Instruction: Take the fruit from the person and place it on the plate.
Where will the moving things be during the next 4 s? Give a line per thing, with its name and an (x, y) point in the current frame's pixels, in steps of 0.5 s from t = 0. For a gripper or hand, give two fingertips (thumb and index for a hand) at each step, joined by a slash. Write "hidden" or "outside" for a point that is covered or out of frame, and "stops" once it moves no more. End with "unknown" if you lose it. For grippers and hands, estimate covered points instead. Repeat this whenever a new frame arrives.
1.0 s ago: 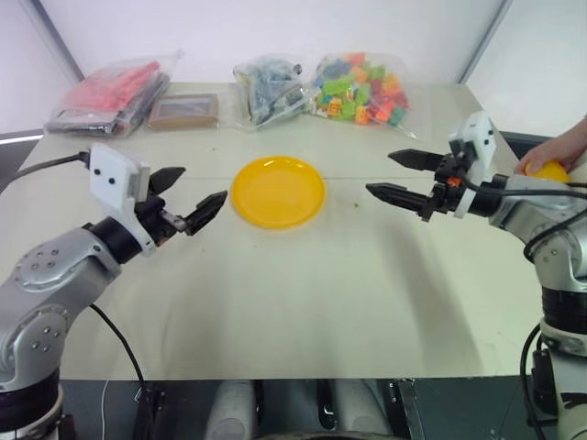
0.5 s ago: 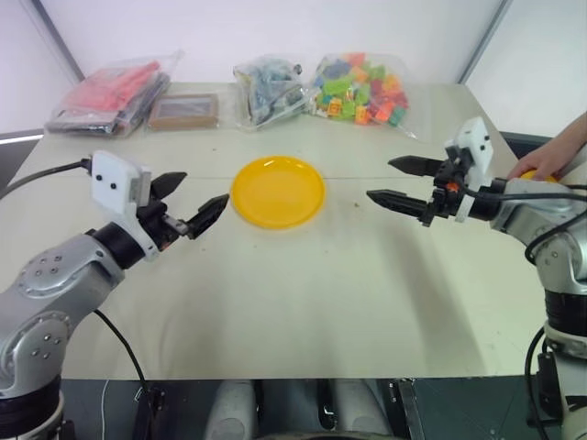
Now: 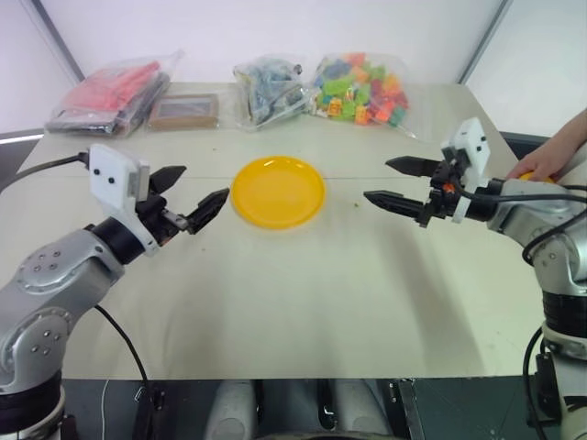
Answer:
yellow oblong fruit: (537, 185) (537, 185) (321, 43) (304, 49) (305, 49) (307, 41) (297, 74) (282, 151) (279, 187)
left gripper: (186, 167)/(229, 189) (187, 166)/(230, 188) (190, 163)/(233, 186) (194, 156)/(237, 178) (197, 150)/(240, 172) (196, 152)/(239, 174) (190, 155)/(235, 177) (178, 167)/(223, 187) (171, 176)/(216, 194)
right gripper: (385, 162)/(363, 192) (385, 161)/(363, 192) (386, 161)/(364, 192) (354, 111)/(326, 120) (328, 78)/(298, 78) (308, 71)/(282, 71) (292, 96)/(275, 99) (281, 157)/(269, 172) (283, 181)/(272, 209)
human hand: (532, 181)/(506, 179) (532, 181)/(505, 179) (307, 27)/(296, 31) (286, 36)/(278, 38) (287, 38)/(280, 40) (289, 30)/(281, 34) (325, 53)/(315, 55) (436, 137)/(407, 125) (519, 199)/(464, 171)

